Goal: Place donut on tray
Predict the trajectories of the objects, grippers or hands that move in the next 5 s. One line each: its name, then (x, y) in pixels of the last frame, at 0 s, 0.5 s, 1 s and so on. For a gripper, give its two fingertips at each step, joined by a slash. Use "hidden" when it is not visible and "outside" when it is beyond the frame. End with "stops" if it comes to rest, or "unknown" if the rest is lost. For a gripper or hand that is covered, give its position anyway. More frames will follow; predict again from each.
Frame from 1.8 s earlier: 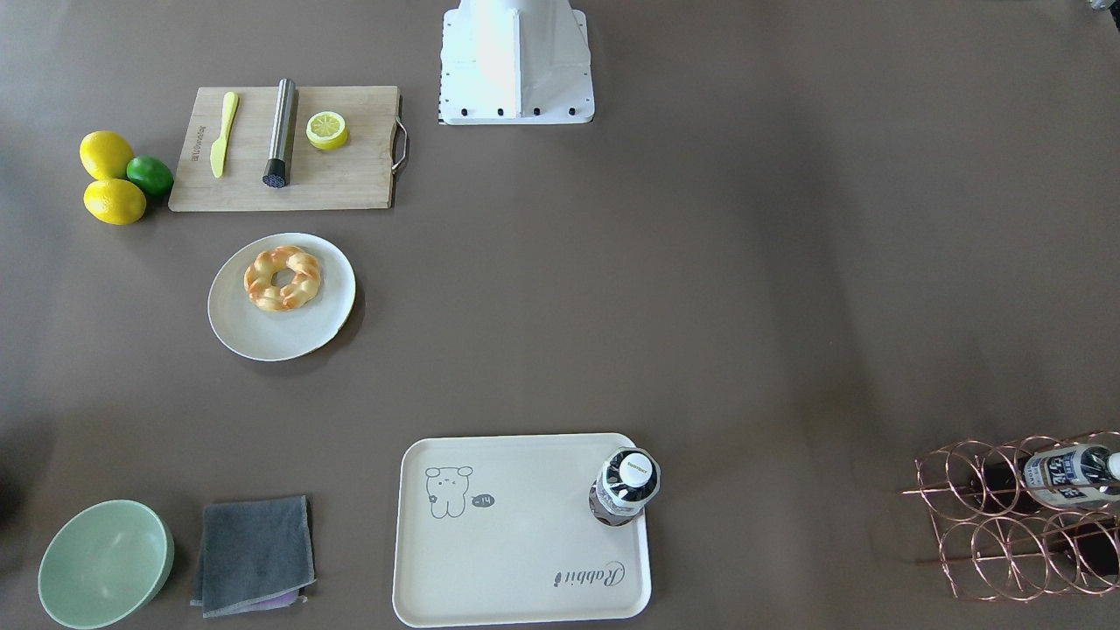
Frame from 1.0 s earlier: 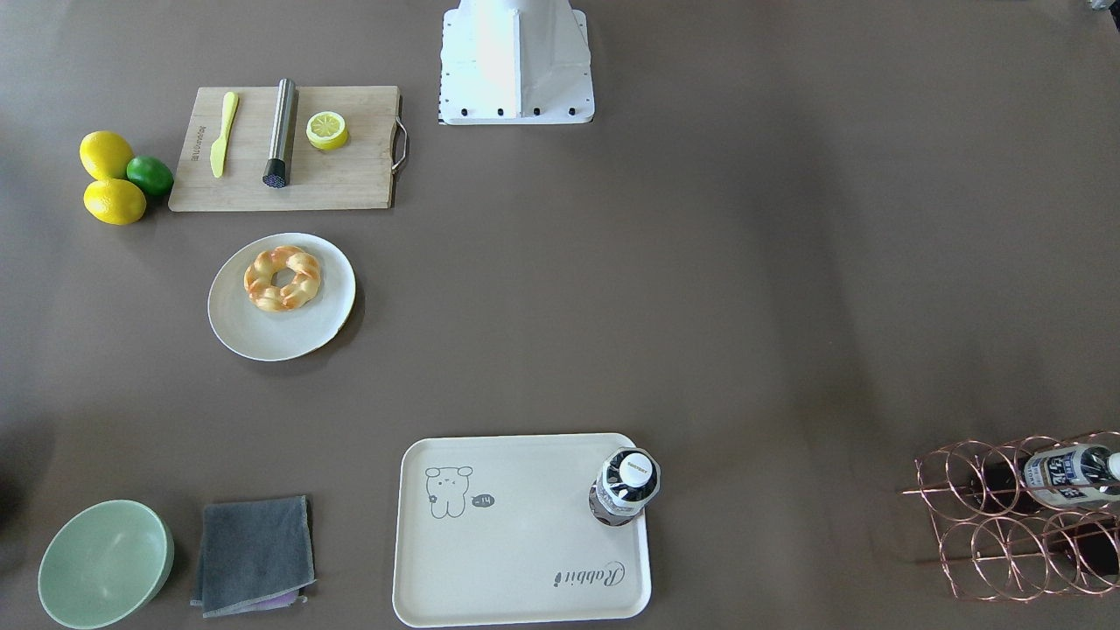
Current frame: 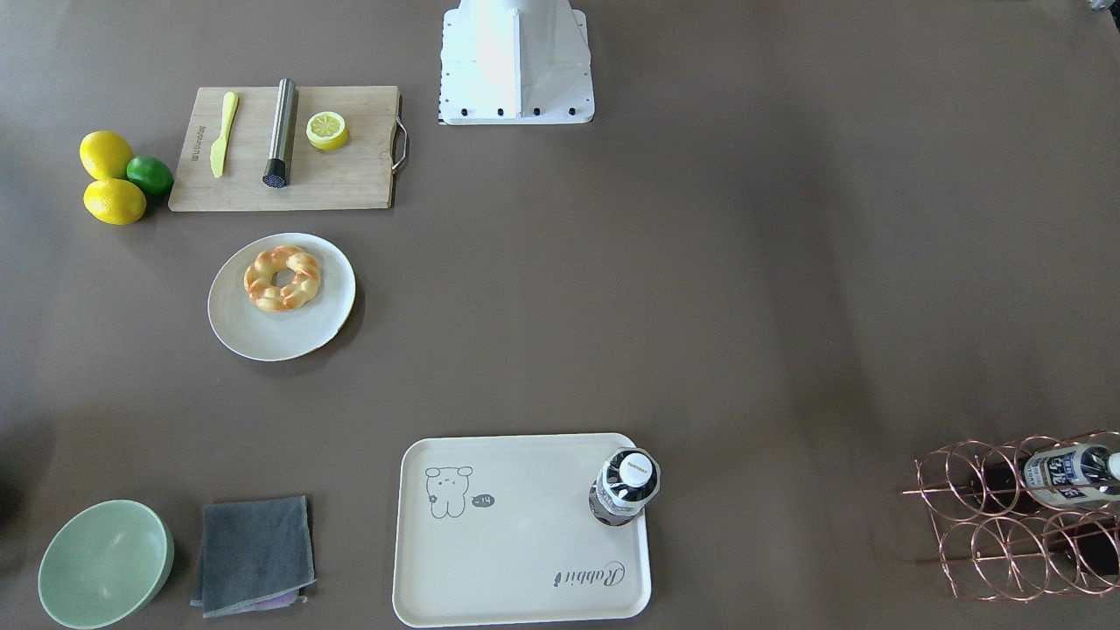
black robot gripper: outside outside outside outside outside outside (151, 283)/(161, 306) (173, 282)/(182, 303) (222, 279)/(226, 296) (218, 282)/(220, 295) (208, 286)/(208, 295)

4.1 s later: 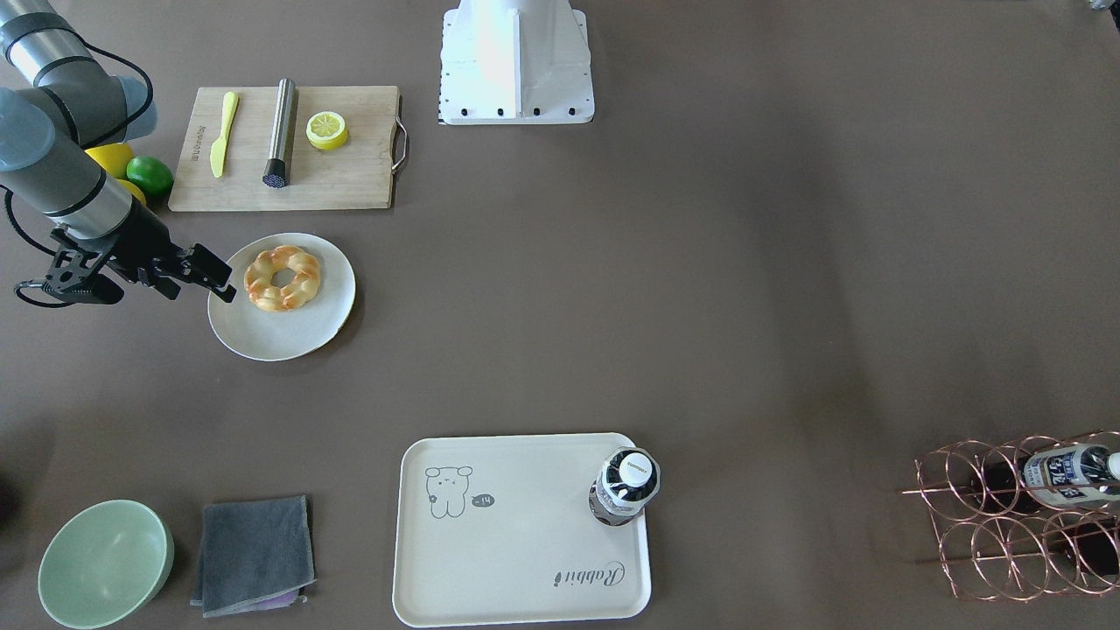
white round plate: (282, 297) (275, 299) (268, 300) (267, 308) (304, 368) (341, 427) (389, 472) (449, 502) (486, 521) stops
golden twisted donut: (282, 278) (281, 284) (279, 289) (283, 301) (318, 359) (353, 417) (400, 462) (458, 494) (493, 514) stops
black robot gripper: (227, 278)/(231, 296) (217, 283)/(219, 295) (207, 287)/(207, 295) (202, 297)/(200, 300) (238, 347)/(235, 350) (273, 397)/(270, 400) (323, 434)/(319, 438) (389, 457)/(383, 464) (428, 471)/(421, 480) (431, 472)/(423, 482) (429, 460)/(422, 472)

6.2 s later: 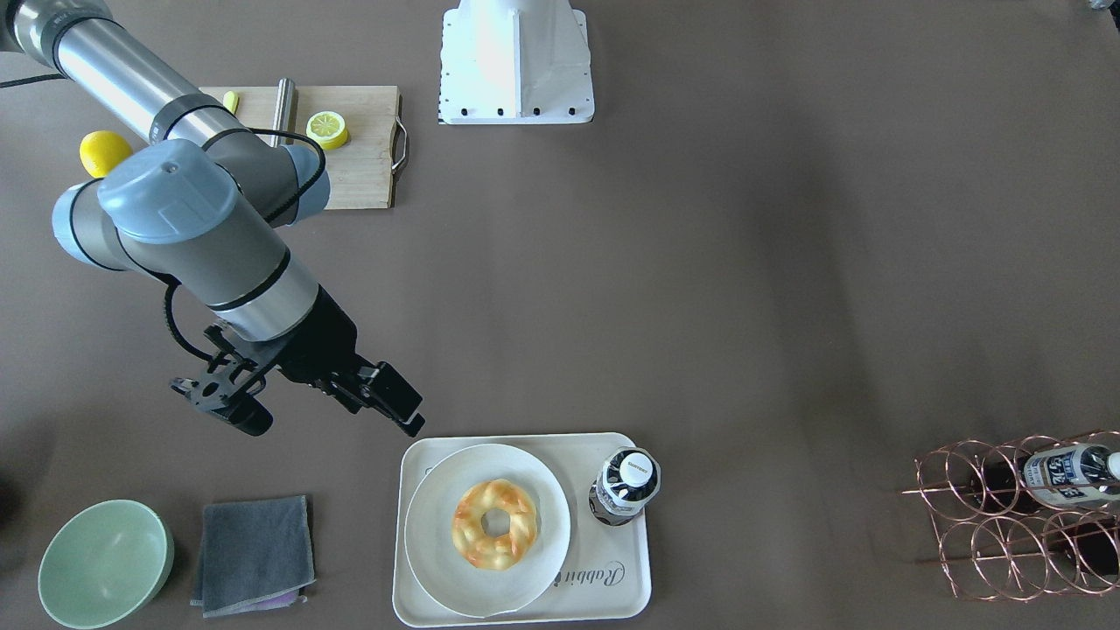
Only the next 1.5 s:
black robot gripper: (415, 409)/(418, 430) (209, 338)/(207, 363) (39, 278)/(31, 306) outside

